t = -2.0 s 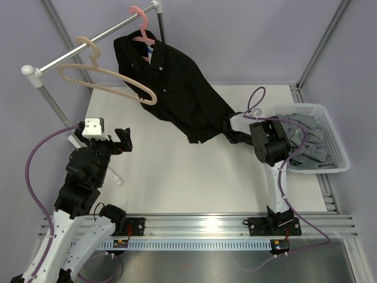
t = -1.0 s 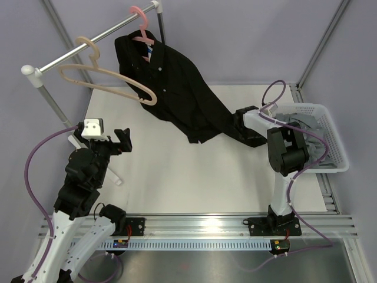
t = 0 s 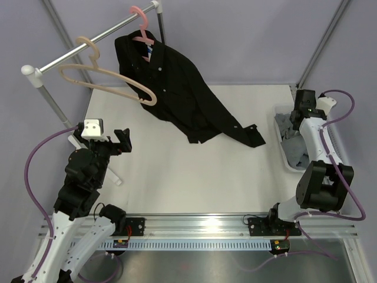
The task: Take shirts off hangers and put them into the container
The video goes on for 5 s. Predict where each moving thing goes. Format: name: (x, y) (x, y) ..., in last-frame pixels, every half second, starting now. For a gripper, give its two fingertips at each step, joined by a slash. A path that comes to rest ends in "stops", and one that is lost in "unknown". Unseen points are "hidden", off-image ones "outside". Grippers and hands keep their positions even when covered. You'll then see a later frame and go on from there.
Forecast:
robot's right gripper: (310, 132)/(310, 132) (320, 119)/(320, 119) (310, 119)/(310, 119) (291, 148)/(291, 148) (296, 148)/(296, 148) (268, 87)/(283, 91) (203, 81)/(218, 71) (185, 77)/(196, 65) (180, 66)/(188, 58) (179, 62)/(180, 62) (185, 51)/(186, 50)

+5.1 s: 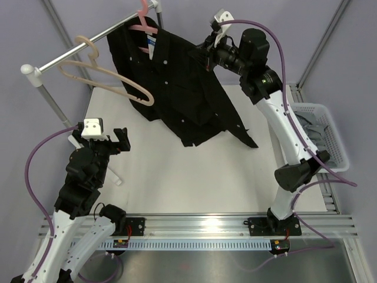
black button-up shirt: (176, 85) (191, 115) (199, 124) (200, 128) stops
pink hanger: (151, 40) (179, 86) (195, 105) (197, 109) (197, 110) (197, 111) (197, 111) (198, 110) (203, 107) stops
robot's left gripper: (100, 129)/(125, 128) (105, 127)/(131, 129) (165, 103)/(186, 114) (189, 100)/(205, 106) (188, 93)/(202, 97) (192, 94)/(204, 97) (196, 95)/(201, 97) (198, 93)/(201, 94) (202, 87)/(206, 88) (207, 86)/(210, 87) (206, 88)/(209, 89)
robot's right gripper: (189, 51)/(189, 50) (210, 98)/(211, 97) (231, 124)/(232, 123) (231, 128)/(232, 128) (232, 131)/(233, 131) (232, 133)/(233, 133) (231, 134)/(232, 133) (228, 136)/(237, 129) (243, 125)/(258, 121) (228, 117)/(240, 119) (212, 116)/(221, 117)

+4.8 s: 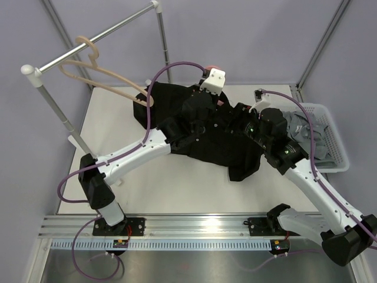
black button-up shirt: (202, 127) (200, 127) (201, 133) (201, 137) (199, 138) (198, 137) (199, 138) (200, 140) (198, 143) stops
pink hanger: (206, 107) (203, 106) (197, 115) (190, 118) (185, 117) (187, 116) (195, 118) (201, 116) (200, 121) (201, 123) (202, 124)
robot's left gripper: (208, 88)/(211, 89) (203, 87)/(207, 88) (194, 100)/(197, 101) (185, 99)/(188, 101) (176, 99)/(179, 99) (178, 94)/(181, 94) (192, 99)/(195, 100) (198, 95)/(201, 96) (197, 103)/(200, 104) (200, 105)/(203, 106) (200, 105)/(203, 106)
robot's right gripper: (216, 118)/(226, 120) (213, 117)/(215, 117) (230, 124)/(230, 124) (250, 125)/(250, 125) (251, 129)/(251, 129) (246, 136)/(246, 136) (243, 138)/(248, 138) (240, 140)/(254, 139) (253, 137)/(269, 132) (232, 143)/(243, 137) (230, 142)/(233, 140)

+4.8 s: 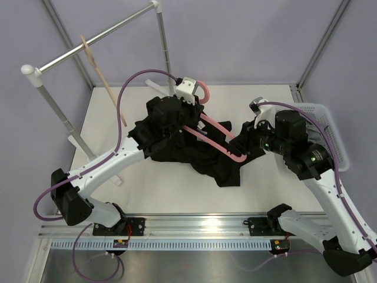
pink hanger: (201, 124) (203, 125) (206, 126) (208, 127) (210, 128) (216, 127) (223, 122) (206, 95) (174, 74) (140, 57) (135, 52)
beige hanger: (103, 81) (103, 81) (103, 81) (103, 81) (103, 81) (103, 81) (103, 81) (103, 81) (102, 81) (100, 81) (106, 74)
robot's left gripper: (200, 105)/(203, 106) (200, 105)/(203, 106) (181, 98)/(203, 105) (177, 109)/(196, 114) (182, 117)/(186, 118) (169, 114)/(169, 114) (165, 117)/(165, 117) (161, 137)/(164, 137) (153, 136)/(174, 138) (139, 145)/(159, 151) (135, 153)/(156, 159)
robot's right gripper: (230, 142)/(236, 138) (231, 142)/(231, 142) (237, 146)/(237, 146) (239, 147)/(239, 147) (240, 148)/(240, 148) (246, 150)/(246, 150) (252, 150)/(252, 150) (239, 119)/(239, 119) (206, 91)/(206, 91) (173, 78)/(173, 78) (164, 78)/(164, 78)

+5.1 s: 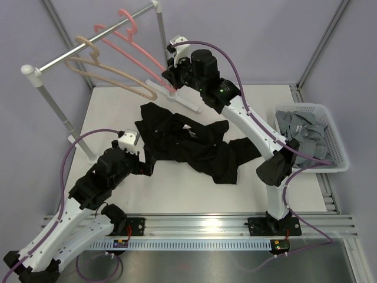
black button-up shirt: (196, 144) (196, 144) (196, 144) (196, 144) (196, 144) (191, 141) (189, 139) (199, 141) (209, 142) (214, 145) (215, 146)
pink hanger: (134, 51) (126, 51) (129, 56) (132, 61) (131, 61) (130, 61) (128, 61) (129, 61) stops
beige hanger: (107, 72) (99, 78) (102, 78) (104, 79) (101, 82) (101, 82) (102, 82) (103, 80) stops
robot's left gripper: (135, 153)/(155, 159) (134, 153)/(155, 159) (134, 153)/(155, 159) (143, 156)/(163, 160) (150, 152)/(171, 154) (146, 148)/(168, 152) (144, 147)/(165, 152) (142, 146)/(163, 151) (138, 145)/(160, 150) (136, 149)/(158, 154) (135, 150)/(157, 154)
robot's right gripper: (164, 73)/(164, 73) (157, 73)/(157, 73) (159, 86)/(170, 76) (202, 114)/(221, 106) (222, 156)/(241, 157) (215, 153)/(232, 159) (226, 151)/(226, 151) (261, 110)/(261, 110) (214, 96)/(214, 96) (221, 137)/(221, 137) (231, 150)/(236, 151)

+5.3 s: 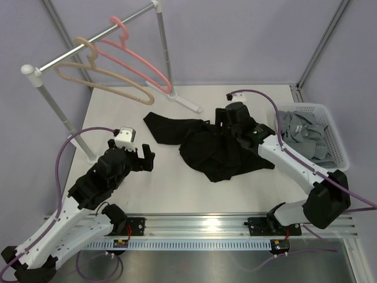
black button-up shirt: (214, 146) (214, 146) (214, 146) (215, 146) (215, 147) (220, 148) (231, 150) (238, 152) (236, 150) (232, 145) (232, 143)
robot's left gripper: (132, 150)/(154, 153) (127, 149)/(149, 151) stops
robot's right gripper: (216, 126)/(232, 125) (181, 125)/(194, 119) (166, 131)/(177, 124) (168, 139)/(178, 134) (175, 140)/(175, 140) (184, 138)/(184, 138) (230, 134)/(230, 134) (247, 166)/(247, 166) (233, 160)/(249, 170) (237, 155)/(237, 155) (244, 139)/(244, 139)

